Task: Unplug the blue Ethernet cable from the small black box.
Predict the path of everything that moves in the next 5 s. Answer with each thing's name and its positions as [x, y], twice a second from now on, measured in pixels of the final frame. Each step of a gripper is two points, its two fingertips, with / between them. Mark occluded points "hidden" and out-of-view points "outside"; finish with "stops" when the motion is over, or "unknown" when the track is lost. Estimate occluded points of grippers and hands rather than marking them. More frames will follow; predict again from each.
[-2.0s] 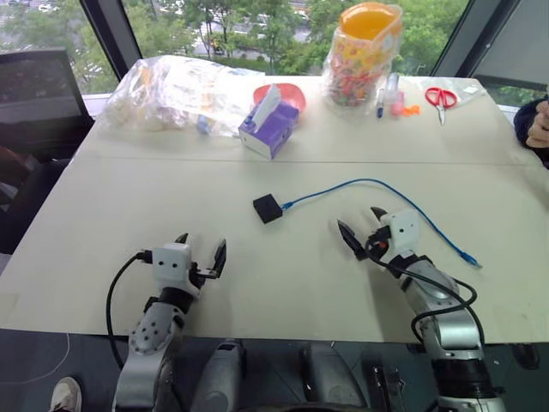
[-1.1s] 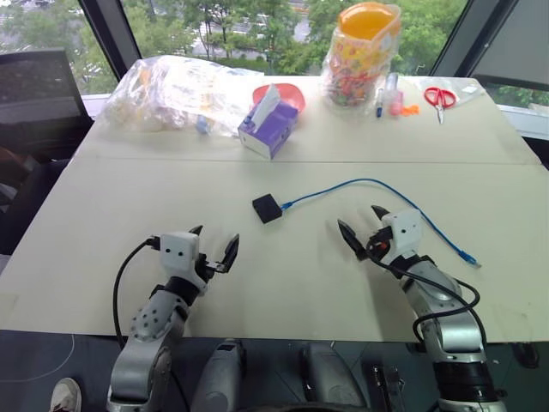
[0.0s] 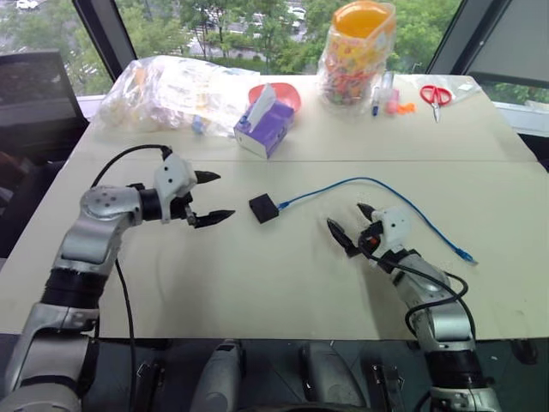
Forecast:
small black box: [264, 209] [260, 209] [259, 209] [258, 204] [259, 211] [262, 226] [263, 238] [262, 241] [261, 248] [261, 251] [255, 245]
blue Ethernet cable: [387, 186] [383, 185] [383, 185] [378, 189] [377, 203] [377, 223] [379, 231] [377, 231] [375, 235] [375, 237] [371, 238]
left gripper: [220, 177]/[236, 211] [213, 200]/[230, 231] [200, 209]/[224, 239] [192, 208]/[218, 237] [204, 197]/[225, 233] [229, 183]/[240, 230] [244, 193]/[249, 247] [253, 218]/[252, 274] [263, 217]/[264, 272] [266, 242]/[266, 259] [260, 238]/[261, 253]
right gripper: [357, 203]/[327, 218] [302, 178]/[296, 208] [285, 186]/[286, 217] [280, 200]/[279, 212] [285, 213]/[284, 221] [293, 230]/[292, 238] [298, 240]/[296, 249] [297, 243]/[295, 251] [295, 249]/[294, 258] [295, 251]/[294, 260] [293, 255]/[298, 266]

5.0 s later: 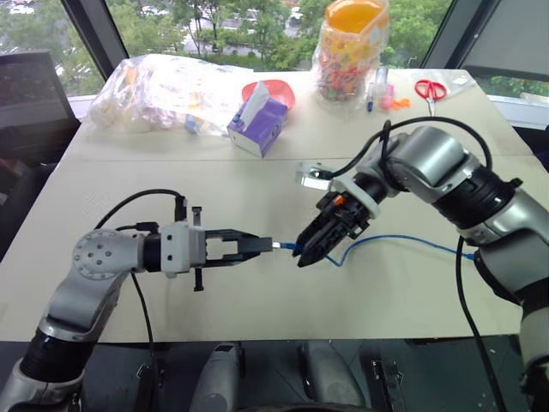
small black box: [255, 245] [226, 214] [216, 185] [220, 187] [222, 191] [221, 190] [224, 190] [225, 193] stops
blue Ethernet cable: [371, 238] [347, 235] [333, 215] [332, 220] [329, 222] [329, 237] stops
left gripper: [260, 238]/[261, 253] [230, 204]/[235, 222] [221, 177]/[227, 193] [224, 179]/[231, 196] [226, 183]/[232, 199] [226, 182]/[232, 198] [228, 182]/[234, 198] [229, 185]/[235, 201] stops
right gripper: [293, 255]/[298, 266] [256, 154]/[253, 177] [271, 144]/[269, 172] [257, 153]/[255, 179] [245, 160]/[244, 188] [244, 173]/[243, 179] [244, 172]/[244, 198] [245, 179]/[244, 189] [245, 173]/[244, 186] [244, 167]/[243, 182] [245, 169]/[245, 185]

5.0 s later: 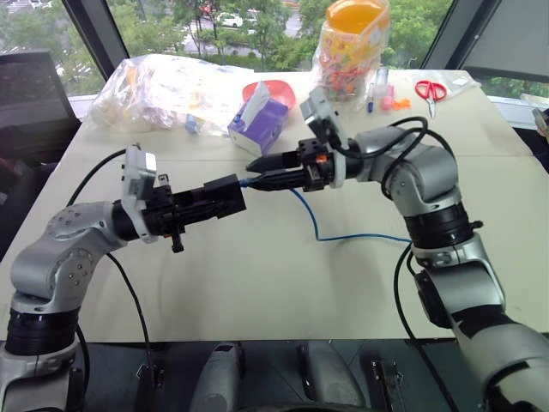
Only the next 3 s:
small black box: [225, 197] [226, 196] [226, 196] [226, 196] [215, 202] [244, 193] [265, 197]
left gripper: [229, 189]/[235, 204] [230, 188]/[236, 204] [231, 188]/[237, 203] [230, 188]/[236, 203] [220, 194]/[226, 210] [246, 186]/[253, 198] [266, 191]/[272, 199]
right gripper: [245, 169]/[245, 185] [243, 171]/[244, 187] [242, 176]/[242, 185] [241, 179]/[242, 186] [265, 157]/[265, 164] [291, 162]/[292, 169] [305, 166]/[308, 173]

